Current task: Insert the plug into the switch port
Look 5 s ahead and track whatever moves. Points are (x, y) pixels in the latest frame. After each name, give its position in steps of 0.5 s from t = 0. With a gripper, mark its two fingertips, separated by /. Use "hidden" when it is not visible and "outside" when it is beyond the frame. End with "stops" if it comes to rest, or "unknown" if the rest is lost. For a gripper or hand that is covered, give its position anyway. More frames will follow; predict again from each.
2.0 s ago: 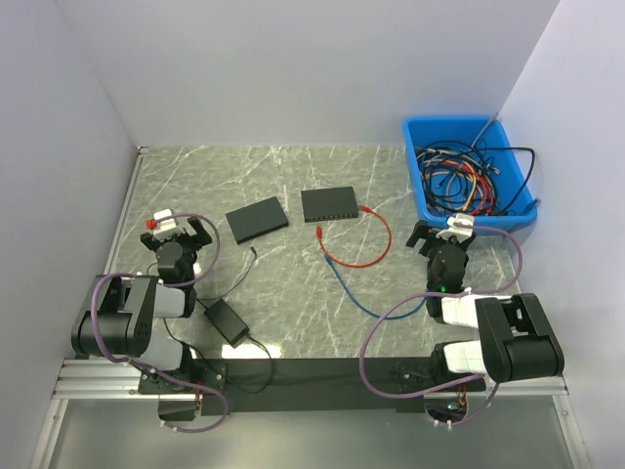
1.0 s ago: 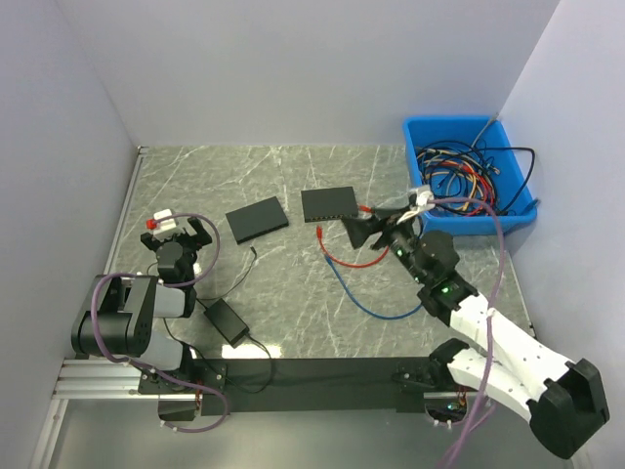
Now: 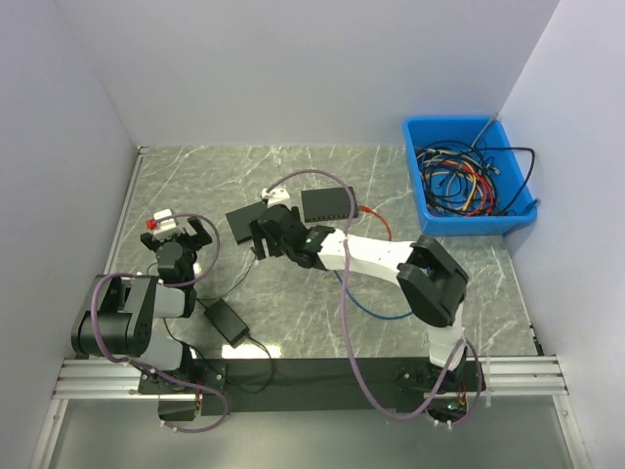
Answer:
black barrel plug on thin cord: (254, 252) (254, 252) (254, 252) (254, 252) (254, 253) (253, 254) (286, 269) (341, 248) (369, 234) (368, 225) (366, 220)
robot's left gripper: (167, 229)/(197, 219) (167, 229)/(197, 219) (167, 229)/(197, 219) (167, 229)/(197, 219) (167, 229)/(197, 219) (167, 229)/(197, 219) (167, 229)/(197, 219) (167, 229)/(197, 219) (168, 228)/(198, 217) (195, 171)/(223, 161) (258, 168)/(283, 166)
robot's right gripper: (260, 245)/(285, 237) (252, 250)/(271, 243) (252, 252)/(264, 248) (249, 252)/(259, 248) (250, 251)/(258, 248) (254, 250)/(254, 250) (285, 263)/(285, 263) (330, 247)/(330, 247) (366, 232)/(366, 232) (364, 225)/(364, 225) (369, 216)/(369, 216)

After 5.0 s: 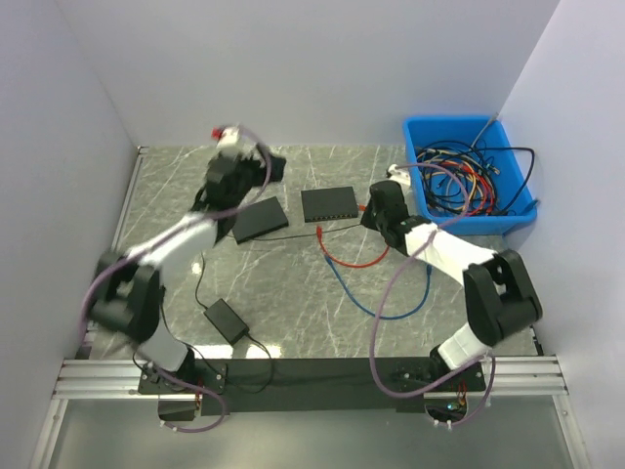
black barrel plug on thin cord: (366, 220) (366, 196) (359, 193) (344, 198) (315, 206) (292, 215) (312, 255) (325, 291) (318, 282) (313, 263) (310, 249)
black network switch with ports: (329, 204) (329, 204) (330, 204) (317, 205) (293, 223) (275, 242) (273, 245) stops
plain flat black box: (257, 220) (257, 220) (257, 220) (255, 222) (238, 231) (215, 237) stops
robot's left gripper: (261, 162)/(285, 160) (279, 193)/(300, 191) (291, 196)/(310, 194) (290, 199)/(309, 197) (262, 223)/(281, 218) (247, 253)/(267, 247) (243, 257)/(263, 251) (234, 216)/(260, 209) (246, 190)/(270, 186) (255, 206)/(281, 203) (262, 215)/(285, 213)
robot's right gripper: (368, 215)/(368, 215) (367, 194)/(367, 194) (361, 198)/(361, 198) (343, 199)/(343, 199) (316, 210)/(316, 210) (286, 214)/(286, 214) (308, 250)/(308, 250) (323, 290)/(323, 290) (320, 280)/(320, 280) (311, 262)/(311, 262) (305, 242)/(305, 242)

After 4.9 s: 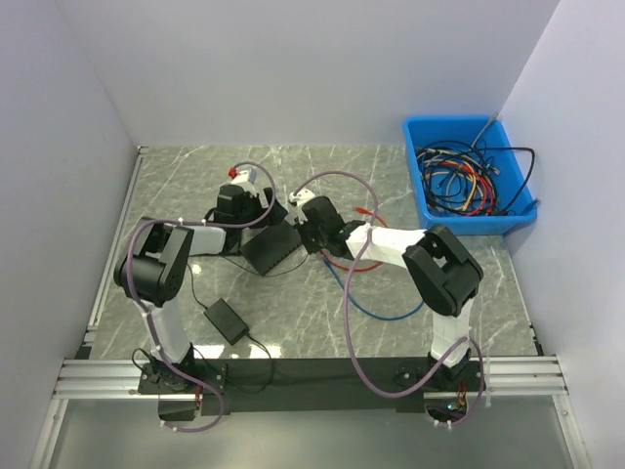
robot's left gripper: (262, 214)/(285, 211) (264, 211)/(285, 208) (269, 212)/(289, 210) (270, 212)/(290, 210) (272, 209)/(291, 207) (275, 206)/(294, 204) (278, 207)/(293, 206) (282, 210)/(292, 209) (284, 210)/(293, 210) (290, 210)/(299, 211) (292, 210)/(301, 212)

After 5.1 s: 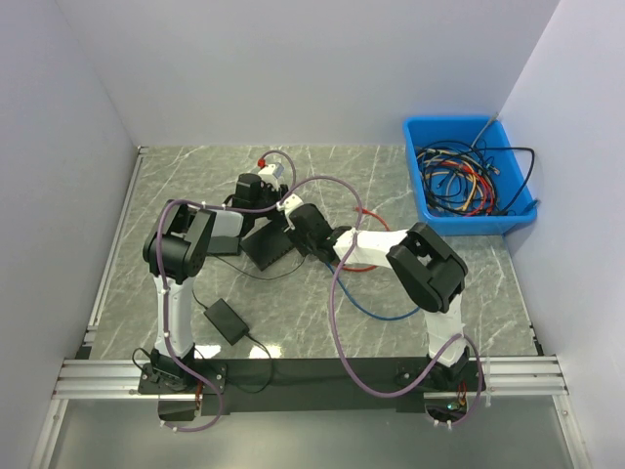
black barrel plug on thin cord: (305, 252) (305, 253) (305, 256) (305, 257) (304, 256) (302, 253) (289, 260) (281, 266) stops
robot's left gripper: (292, 210)/(301, 212) (292, 210)/(301, 212) (292, 210)/(301, 212) (293, 211)/(301, 212) (293, 211)/(301, 212) (291, 211)/(301, 212) (264, 215)/(287, 212) (242, 200)/(267, 193) (238, 210)/(263, 203) stops
robot's right gripper: (300, 243)/(310, 235) (300, 241)/(313, 233) (302, 253)/(311, 248) (304, 254)/(309, 251) (307, 250)/(307, 250) (314, 254)/(317, 252) (309, 255)/(320, 251) (273, 265)/(285, 262) (283, 268)/(295, 267) (279, 265)/(289, 264) (283, 266)/(284, 266)

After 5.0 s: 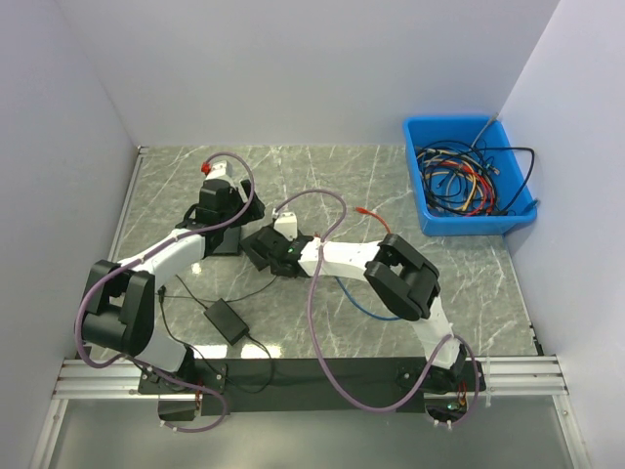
black barrel plug on thin cord: (278, 270) (290, 279) (299, 268) (292, 265) (292, 267) (279, 295) (276, 298) (274, 298) (272, 296) (270, 295) (277, 282)
robot's left gripper: (238, 212)/(262, 205) (239, 214)/(262, 207) (258, 220)/(275, 218) (273, 250)/(288, 251) (280, 256)/(291, 257) (286, 257)/(287, 257) (263, 263)/(279, 261) (244, 263)/(264, 258) (240, 261)/(260, 256) (241, 262)/(260, 257) (246, 262)/(263, 258)
robot's right gripper: (283, 266)/(284, 266) (297, 272)/(297, 272) (299, 273)/(299, 273) (290, 268)/(290, 268) (291, 266)/(291, 266) (288, 263)/(288, 263) (287, 270)/(300, 264) (270, 302)/(283, 305) (265, 315)/(278, 322) (263, 307)/(270, 311) (271, 299)/(271, 299)

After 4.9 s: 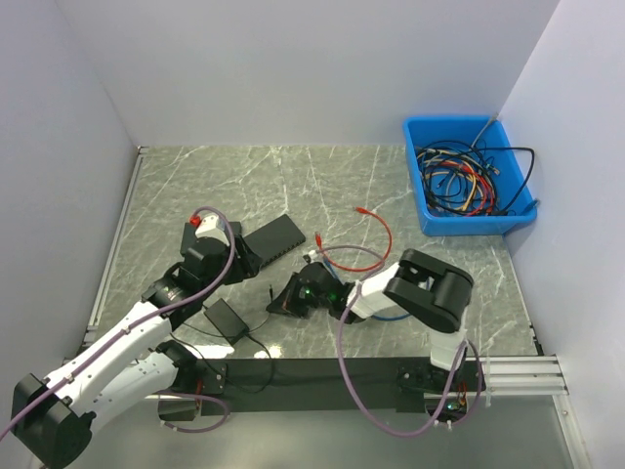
black barrel plug on thin cord: (270, 291) (293, 256) (287, 261) (284, 264) (283, 267) (282, 270) (280, 268) (281, 265) (286, 264) stops
robot's left gripper: (242, 263)/(260, 258) (263, 265)/(276, 264) (268, 256)/(280, 258) (278, 260)/(290, 263) (279, 255)/(290, 257) (278, 253)/(287, 255) (282, 254)/(283, 254) (286, 251)/(287, 251) (290, 251)/(290, 251) stops
robot's right gripper: (268, 308)/(268, 308) (289, 269)/(289, 269) (289, 275)/(289, 275) (286, 281)/(286, 281) (282, 284)/(282, 284) (281, 282)/(281, 282) (277, 282)/(287, 280) (290, 272)/(300, 269) (286, 272)/(296, 269) (284, 269)/(291, 267) (285, 266)/(289, 265)

